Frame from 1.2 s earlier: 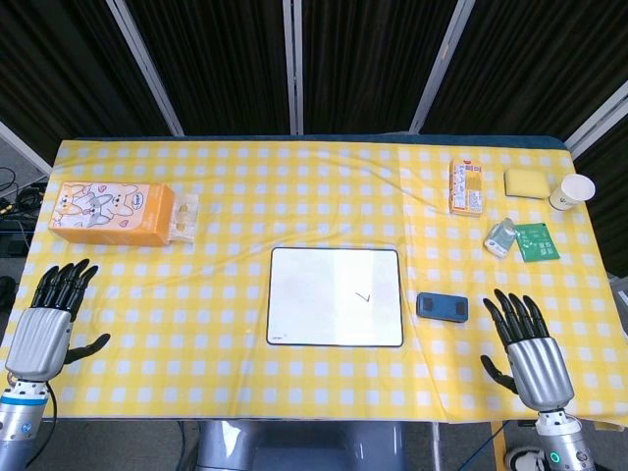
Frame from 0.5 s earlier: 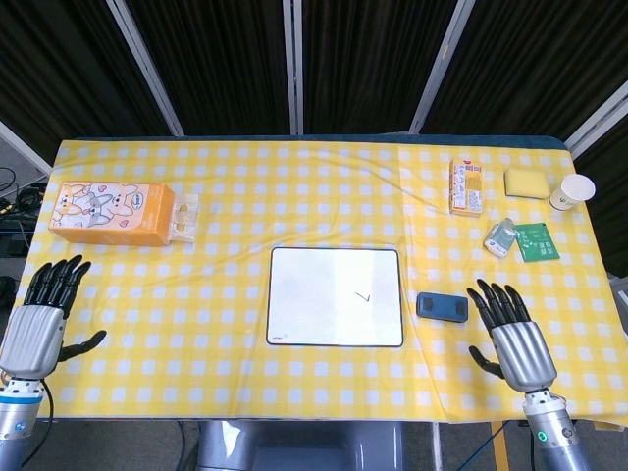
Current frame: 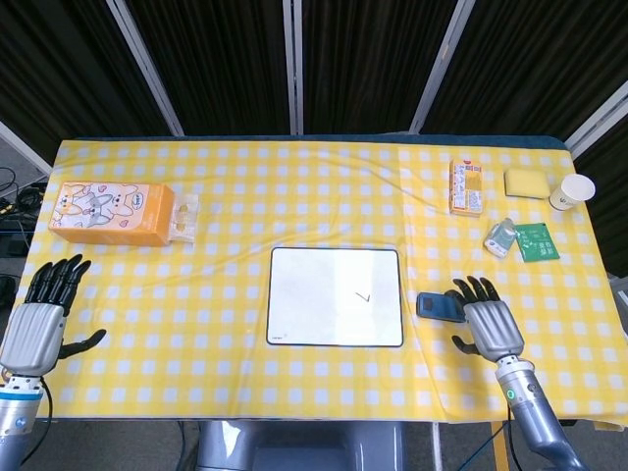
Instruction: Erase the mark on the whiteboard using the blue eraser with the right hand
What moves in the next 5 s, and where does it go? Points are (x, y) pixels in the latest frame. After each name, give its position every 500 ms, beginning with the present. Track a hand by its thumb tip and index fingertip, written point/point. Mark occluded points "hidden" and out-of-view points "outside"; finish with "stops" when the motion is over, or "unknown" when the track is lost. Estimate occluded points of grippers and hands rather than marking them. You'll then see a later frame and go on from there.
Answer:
blue eraser: (443, 307) (443, 307) (443, 307) (443, 307) (443, 306) (434, 298) (403, 293) (351, 295) (325, 296) (332, 296) (362, 288)
right robot hand: (453, 338)/(446, 292) (439, 329)/(434, 287) (435, 323)/(432, 286) (435, 321)/(433, 286) (435, 320)/(434, 288) (427, 312)/(427, 282) (396, 306)/(396, 277) (346, 309)/(342, 279) (319, 309)/(315, 281) (326, 309)/(322, 281) (355, 301)/(355, 272)

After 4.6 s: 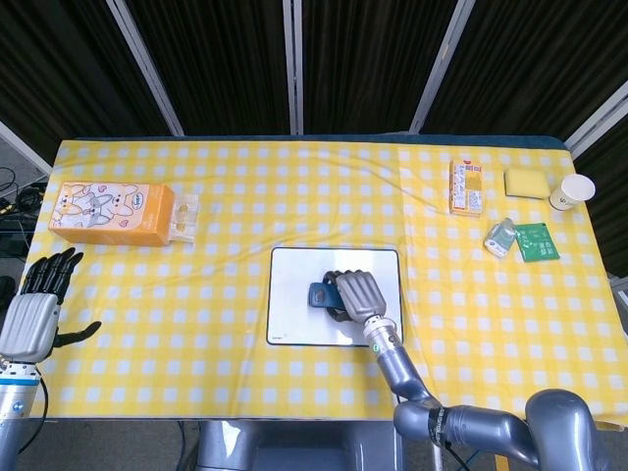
blue eraser: (334, 296) (369, 287) (345, 298) (345, 297) (362, 289) (342, 306) (343, 304) (387, 283) (418, 283) (437, 298) (439, 303)
left robot hand: (100, 323)/(82, 253) (99, 323)/(81, 253) (100, 322)/(83, 253) (100, 322)/(83, 252) (99, 323)/(82, 252) (100, 322)/(83, 252) (98, 322)/(80, 252) (99, 323)/(81, 253) (101, 325)/(84, 254) (104, 328)/(89, 257) (108, 331)/(95, 261)
right robot hand: (329, 309)/(325, 281) (362, 299)/(362, 270) (338, 311)/(336, 282) (338, 310)/(336, 281) (356, 301)/(356, 272) (336, 318)/(333, 289) (337, 315)/(334, 287) (380, 295)/(382, 266) (411, 296)/(412, 267) (432, 311)/(430, 282) (446, 320)/(447, 279)

